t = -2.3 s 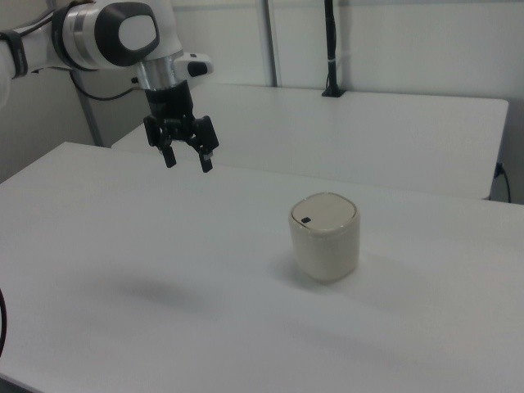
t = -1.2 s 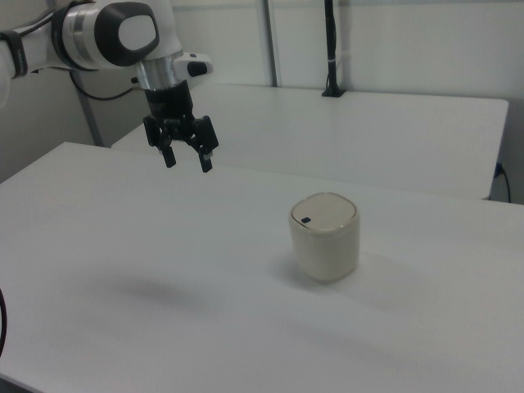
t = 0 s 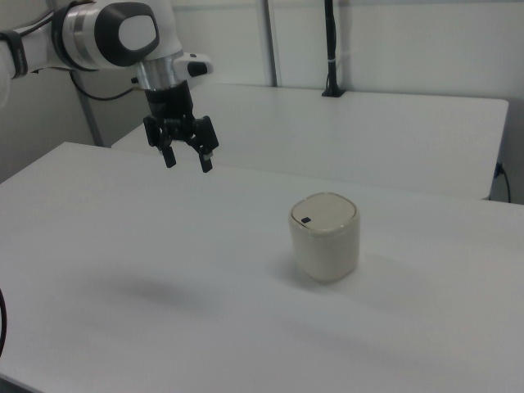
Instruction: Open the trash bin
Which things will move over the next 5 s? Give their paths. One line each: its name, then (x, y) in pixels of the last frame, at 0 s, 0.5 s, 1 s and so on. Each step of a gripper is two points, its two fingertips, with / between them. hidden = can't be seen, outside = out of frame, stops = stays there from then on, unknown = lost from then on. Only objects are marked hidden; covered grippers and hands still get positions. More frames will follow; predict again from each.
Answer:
gripper: (208, 171)/(174, 167) (208, 170)/(175, 166) (209, 170)/(176, 166) (209, 169)/(176, 165) (207, 171)/(173, 167) (195, 183)/(162, 181) (197, 183)/(164, 180) (198, 181)/(164, 178) (198, 180)/(165, 178) (196, 183)/(162, 180) (195, 185)/(161, 182)

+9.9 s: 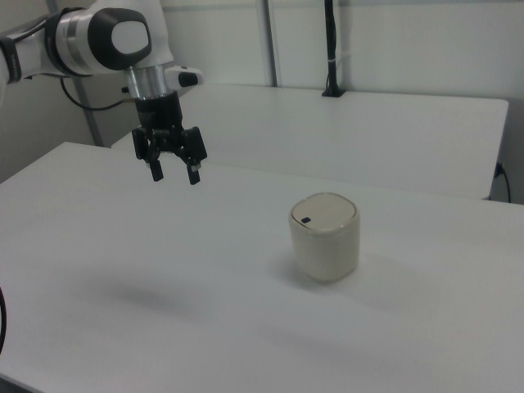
gripper: (195, 183)/(162, 180) (194, 184)/(161, 181) (193, 189)/(159, 186) (193, 188)/(160, 186) (193, 188)/(160, 185) (192, 190)/(159, 188) (185, 200)/(151, 198) (185, 199)/(152, 196) (187, 196)/(153, 193) stops

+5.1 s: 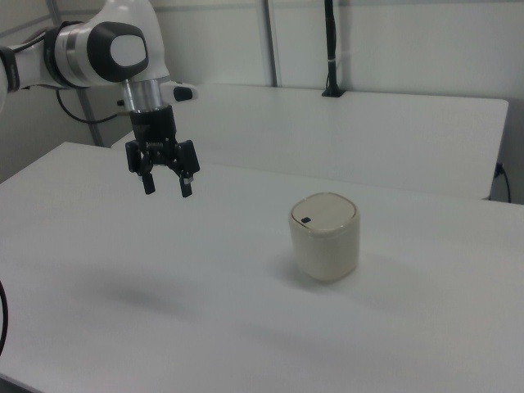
gripper: (187, 197)/(153, 194) (179, 209)/(145, 207) (183, 201)/(149, 199) (188, 183)/(154, 181) (196, 159)/(162, 156) (200, 158)/(166, 154) (201, 158)/(167, 153) (199, 156)/(166, 151) (199, 152)/(165, 147) stops

